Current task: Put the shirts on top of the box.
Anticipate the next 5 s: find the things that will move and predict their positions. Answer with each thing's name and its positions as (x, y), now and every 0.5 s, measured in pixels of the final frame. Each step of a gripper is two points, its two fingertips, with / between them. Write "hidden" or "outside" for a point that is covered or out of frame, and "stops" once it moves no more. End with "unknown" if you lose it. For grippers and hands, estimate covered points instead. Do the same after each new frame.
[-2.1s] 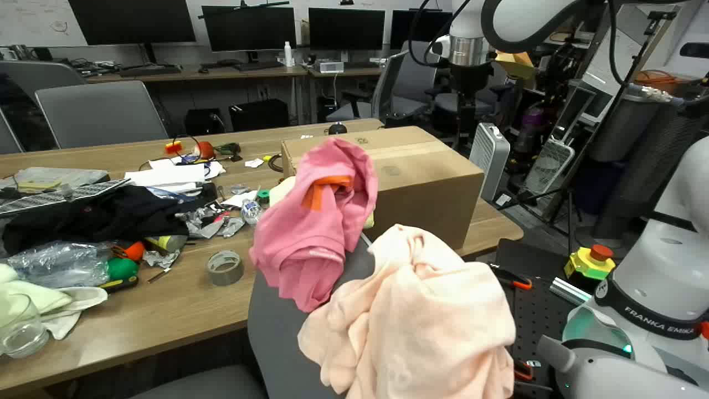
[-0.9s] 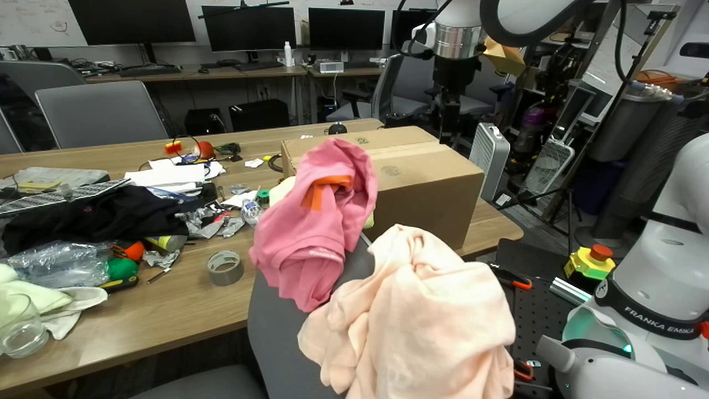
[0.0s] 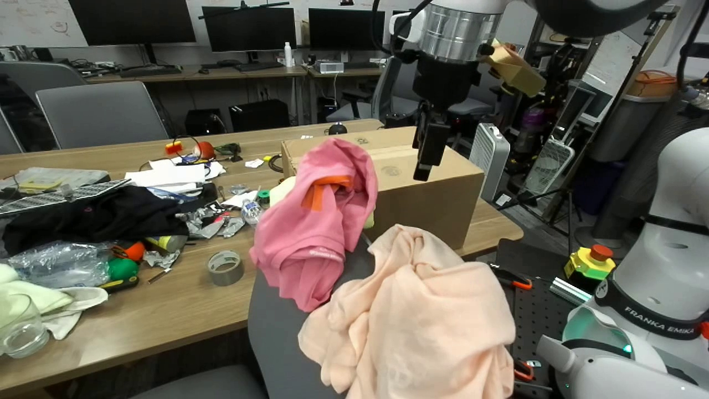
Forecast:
peach shirt: (410, 324) (410, 324) (410, 324) (410, 324) (410, 324) (411, 326) (413, 329) (414, 332) (414, 330) (406, 322) (389, 290)
gripper: (418, 147)/(420, 177) (408, 154)/(412, 189) (404, 172)/(410, 206) (405, 193)/(415, 231) (412, 203)/(429, 239) (431, 228)/(467, 265) (440, 263)/(485, 309) (449, 283)/(500, 333) (458, 299)/(478, 317) (434, 266)/(439, 271) (407, 208)/(412, 213)

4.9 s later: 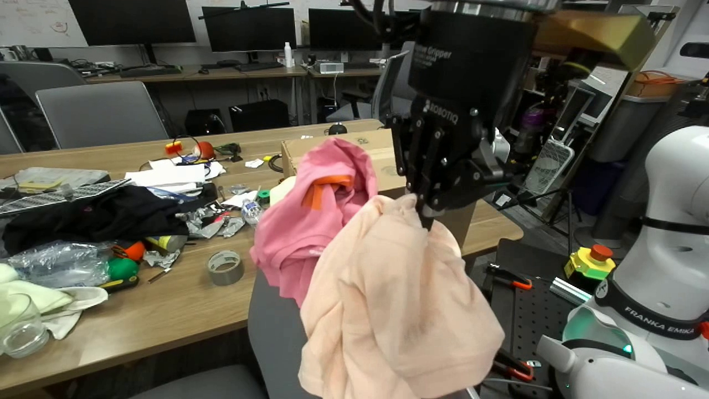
peach shirt: (393, 306) (376, 246) (373, 164) (376, 84) (393, 47) (419, 36) (427, 32) (425, 36) (412, 108) (405, 146) (405, 146)
gripper: (413, 223)/(417, 228) (399, 154)/(403, 159) (394, 49)/(397, 55) outside outside outside outside outside outside outside outside

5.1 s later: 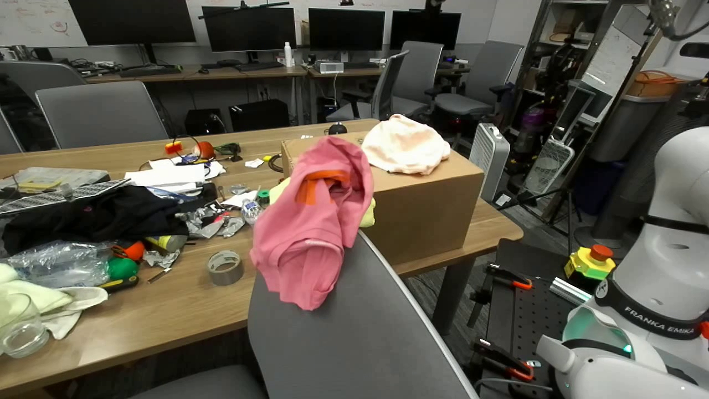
pink shirt with orange patch: (312, 223) (312, 223) (312, 223) (313, 223) (316, 228) (315, 231) (314, 230) (319, 227) (323, 224) (308, 181) (311, 130)
gripper: outside/(431, 7) (356, 14)/(372, 72) (337, 53)/(334, 104) (312, 115)/(302, 156) (321, 162)/(314, 203) (320, 184)/(316, 210) (317, 194)/(317, 200) (319, 187)/(320, 193) (321, 177)/(324, 184) (300, 126)/(303, 133) (293, 33)/(296, 43)

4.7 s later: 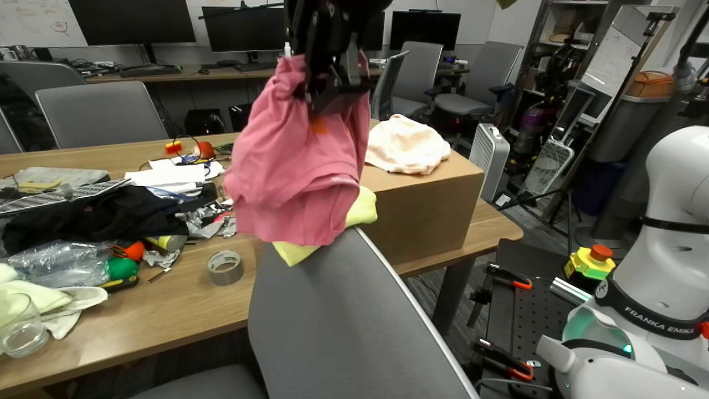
pink shirt with orange patch: (299, 157) (322, 107) (345, 56) (371, 9) (394, 23) (413, 45) (409, 140) stops
gripper: (295, 85)/(299, 94) (294, 2)/(297, 12) outside outside outside outside outside (428, 21)/(445, 51) (406, 73)/(441, 101) (371, 100)/(408, 132) (353, 147)/(385, 183)

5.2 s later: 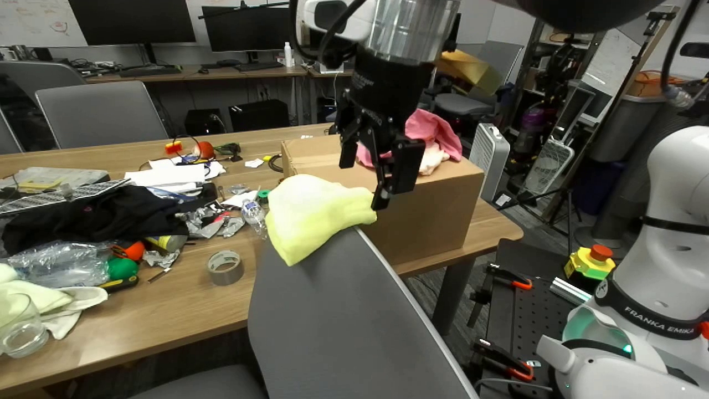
yellow cloth: (315, 215) (315, 215) (315, 215) (315, 217) (313, 213) (311, 205) (308, 190) (311, 120) (327, 68) (370, 23) (431, 3)
gripper: (347, 167)/(378, 205) (323, 182)/(349, 223) (311, 185)/(330, 224) (309, 198)/(325, 236) (308, 199)/(320, 231) (308, 203)/(312, 214) (305, 194)/(307, 199) (302, 110)/(304, 117) (319, 57)/(320, 63) (365, 1)/(365, 6) outside

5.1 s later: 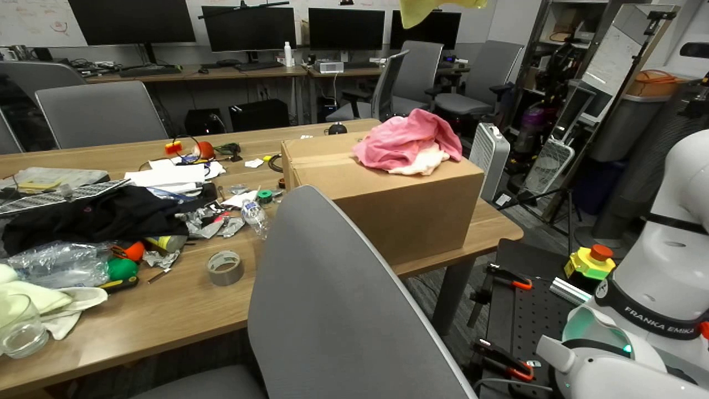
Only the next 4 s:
yellow cloth: (439, 0) (422, 2) hidden hidden hidden (361, 152) stops
gripper: outside outside outside outside outside outside outside (420, 27)/(455, 35) (432, 112)/(453, 129)

